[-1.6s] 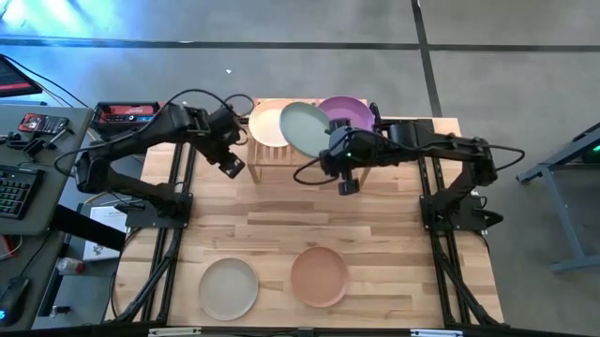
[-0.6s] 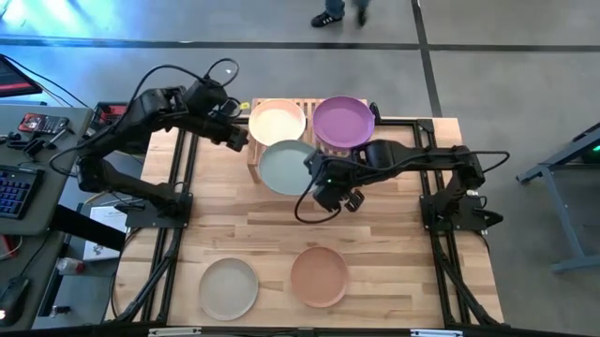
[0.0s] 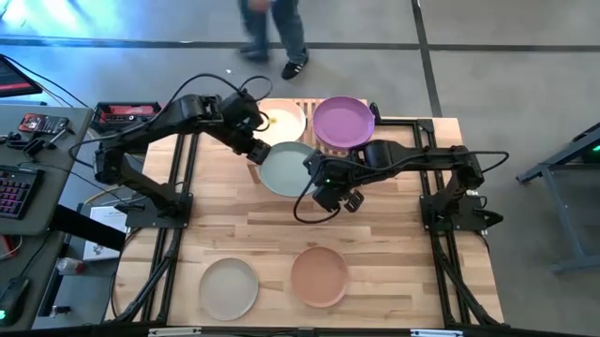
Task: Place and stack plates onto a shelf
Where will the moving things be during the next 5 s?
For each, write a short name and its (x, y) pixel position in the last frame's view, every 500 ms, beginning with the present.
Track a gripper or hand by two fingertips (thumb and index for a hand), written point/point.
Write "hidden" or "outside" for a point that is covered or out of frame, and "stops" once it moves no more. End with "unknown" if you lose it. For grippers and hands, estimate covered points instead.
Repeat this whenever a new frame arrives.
teal plate: (287, 168) (289, 167) (291, 165) (282, 167) (276, 128) (276, 115) (276, 117) stops
human hand: (265, 7)/(260, 12) (201, 61)/(195, 67) (137, 115)/(130, 122) (134, 120)/(128, 125) (132, 116)/(127, 123) (131, 115)/(126, 122) outside outside outside outside outside
robot's left gripper: (261, 153)/(266, 156) (265, 155)/(267, 157) (266, 155)/(266, 155) (263, 148)/(263, 148) (251, 117)/(251, 117) (250, 107)/(250, 107) (252, 111)/(253, 111) (252, 111)/(252, 111) (250, 110)/(254, 111) (245, 106)/(249, 107) (261, 122)/(264, 123)
robot's right gripper: (318, 186)/(318, 186) (319, 184)/(319, 184) (319, 182)/(319, 182) (324, 178)/(320, 172) (330, 165)/(327, 157) stops

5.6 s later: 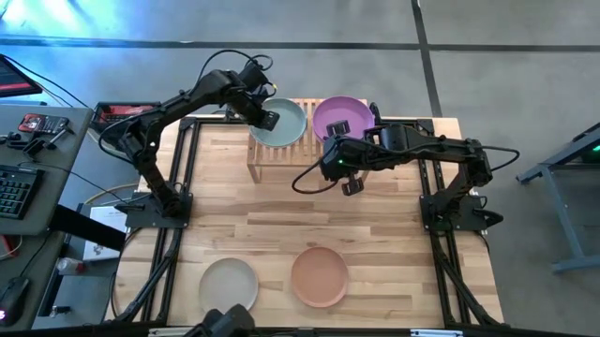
salmon pink plate: (320, 277) (320, 277) (320, 277) (320, 277) (320, 277) (320, 277) (321, 277) (329, 286) (335, 285) (329, 248) (322, 225)
robot's left gripper: (264, 127)/(267, 128) (258, 121)/(261, 123) (245, 166)/(246, 170) (237, 202)/(238, 206) (234, 222)/(234, 226) (235, 234)/(235, 238) (234, 236)/(234, 241) (234, 236)/(234, 241) (236, 233)/(235, 238) (239, 225)/(239, 230) (259, 204)/(261, 208)
robot's right gripper: (330, 163)/(328, 155) (328, 168)/(327, 160) (323, 199)/(325, 192) (323, 236)/(326, 229) (329, 265)/(331, 258) (341, 262)/(345, 256) (347, 267)/(351, 262) (350, 268)/(351, 268) (356, 262)/(356, 262) (353, 237)/(353, 237) (350, 206)/(350, 206)

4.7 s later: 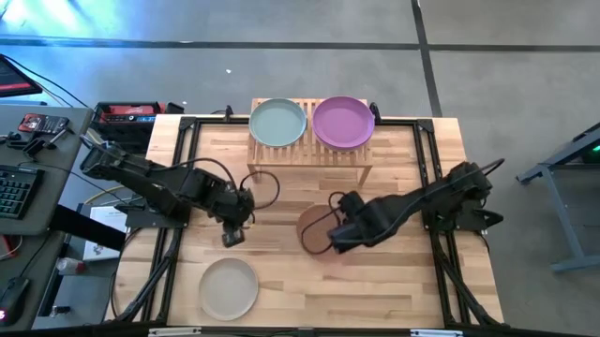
salmon pink plate: (327, 234) (319, 220) (310, 205) (303, 201) (298, 201) (296, 202) (294, 201) (286, 181) (281, 155) (278, 129) (275, 109)
robot's left gripper: (242, 219)/(243, 224) (268, 194)/(270, 198) (274, 185)/(276, 188) (275, 184)/(277, 187) (274, 182)/(277, 186) (275, 183)/(275, 183) (275, 183)/(275, 183) (264, 166)/(264, 166) (251, 104)/(252, 104) (245, 87)/(245, 87) (249, 108)/(249, 108)
robot's right gripper: (351, 222)/(351, 222) (349, 200)/(349, 200) (335, 191)/(335, 191) (326, 187)/(326, 187) (321, 187)/(321, 187) (322, 190)/(322, 190) (317, 188)/(321, 185) (323, 166)/(331, 159) (327, 152)/(335, 144) (332, 140)/(339, 133) (335, 137)/(342, 129)

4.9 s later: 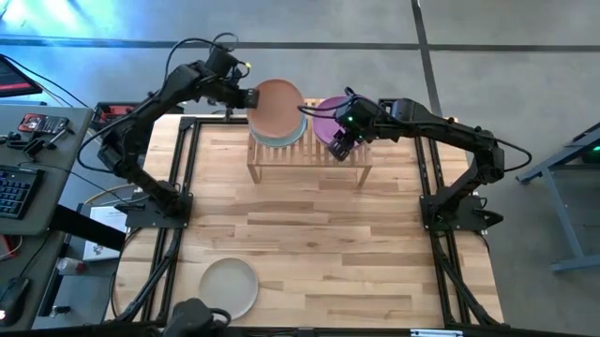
salmon pink plate: (276, 109) (275, 111) (274, 114) (277, 117) stops
robot's left gripper: (249, 105)/(249, 105) (248, 110)/(249, 110) (249, 111)/(250, 111) (250, 112)/(250, 112) (250, 112)/(252, 113) (252, 102)/(254, 102) (265, 121)/(268, 122) (268, 122)/(270, 123) (252, 128)/(254, 130) (233, 176)/(234, 179) (220, 226)/(220, 229)
robot's right gripper: (335, 137)/(342, 129) (335, 137)/(342, 129) (335, 137)/(342, 129) (335, 137)/(342, 129) (335, 137)/(342, 129) (336, 138)/(343, 130) (336, 138)/(343, 130) (336, 138)/(343, 130) (335, 142)/(342, 134) (334, 160)/(341, 154) (331, 188)/(339, 182)

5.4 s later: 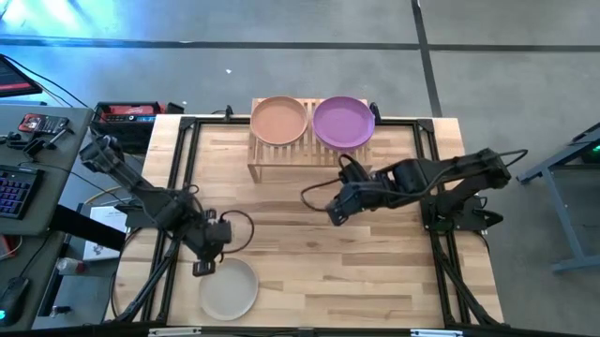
light gray plate: (229, 288) (229, 288) (229, 288) (229, 288) (228, 288) (227, 288) (227, 289) (240, 267) (263, 214) (270, 154) (266, 120)
robot's left gripper: (220, 249)/(220, 252) (222, 257)/(222, 260) (222, 256)/(222, 260) (222, 256)/(222, 260) (222, 259)/(222, 262) (221, 260)/(221, 263) (222, 261)/(222, 261) (232, 246)/(232, 247) (247, 194)/(247, 194) (245, 142)/(245, 142) (235, 110)/(236, 110)
robot's right gripper: (332, 202)/(340, 196) (330, 206)/(339, 199) (327, 211)/(335, 205) (326, 211)/(335, 205) (325, 212)/(333, 205) (324, 212)/(332, 205) (324, 212)/(332, 205) (323, 206)/(331, 200) (319, 173)/(327, 166) (304, 129)/(312, 121) (297, 111)/(303, 101)

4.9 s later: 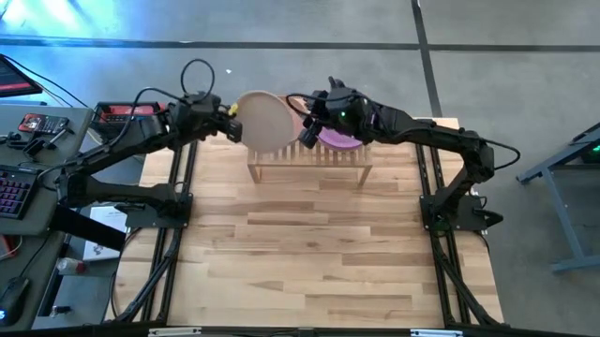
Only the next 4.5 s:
light gray plate: (264, 122) (272, 115) (278, 114) (281, 112) (283, 110) (285, 107) (289, 100) (294, 88) (284, 99) (281, 109)
robot's left gripper: (235, 114)/(235, 114) (242, 106)/(242, 106) (252, 105)/(252, 105) (252, 104)/(253, 104) (255, 103)/(256, 104) (251, 98)/(256, 101) (249, 97)/(254, 100) (254, 102)/(259, 106) (261, 107)/(265, 111) (261, 108)/(265, 112)
robot's right gripper: (297, 111)/(304, 101) (297, 110)/(303, 99) (301, 105)/(307, 96) (305, 98)/(305, 98) (306, 97)/(306, 97) (308, 96)/(308, 96) (316, 83)/(316, 83) (322, 69)/(322, 69) (305, 89)/(305, 89) (302, 98)/(302, 98)

